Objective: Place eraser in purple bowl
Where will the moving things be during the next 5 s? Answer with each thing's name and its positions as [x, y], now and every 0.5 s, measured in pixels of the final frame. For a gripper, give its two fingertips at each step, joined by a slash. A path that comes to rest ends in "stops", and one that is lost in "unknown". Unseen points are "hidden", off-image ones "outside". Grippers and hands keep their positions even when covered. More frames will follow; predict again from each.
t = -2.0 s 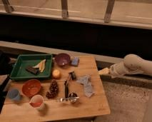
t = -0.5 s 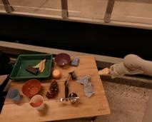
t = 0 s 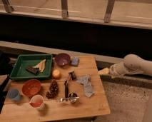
robot's right gripper: [100, 73]/[113, 76] [97, 71]/[110, 72] [83, 66]/[96, 64] [68, 64]/[81, 59] [67, 64]/[80, 59] [65, 64]/[77, 58] [50, 62]/[62, 54] [36, 61]/[47, 51] [36, 61]/[47, 51] [30, 61]/[40, 51] [27, 63]/[36, 54]

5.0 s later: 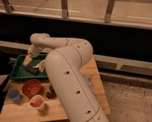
dark rectangular eraser: [32, 70] [32, 70] [32, 70] [32, 70] [32, 70] [32, 70] [32, 70] [33, 70] [33, 70] [30, 66] [29, 62]
yellow banana peel: [41, 66] [41, 66] [41, 66] [41, 66] [41, 66] [41, 66] [41, 66] [41, 66] [40, 66] [37, 65] [36, 65]
robot's right gripper: [27, 63]/[36, 54] [26, 65]/[34, 55] [26, 68]/[35, 59] [26, 70]/[34, 61] [26, 70]/[33, 61] [26, 71]/[33, 62] [26, 71]/[33, 62] [28, 72]/[34, 65] [30, 69]/[31, 68] [27, 64]/[28, 64] [26, 61]/[26, 60]

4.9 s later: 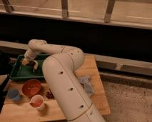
dark rectangular eraser: [28, 63] [33, 61] [37, 59] [41, 58] [42, 58] [42, 57] [48, 56] [55, 59] [55, 58] [57, 58] [58, 60]
yellow banana peel: [35, 65] [39, 64] [44, 63] [48, 63] hidden [43, 70] stops
robot's right gripper: [26, 61]/[26, 61] [28, 59]/[29, 59] [36, 56]/[36, 56] [38, 58]/[42, 53] [36, 59]/[44, 52] [41, 54]/[43, 53] [46, 54]/[48, 52] [54, 56]/[55, 55] [54, 55]/[56, 54] [54, 56]/[61, 52] [54, 56]/[61, 52]

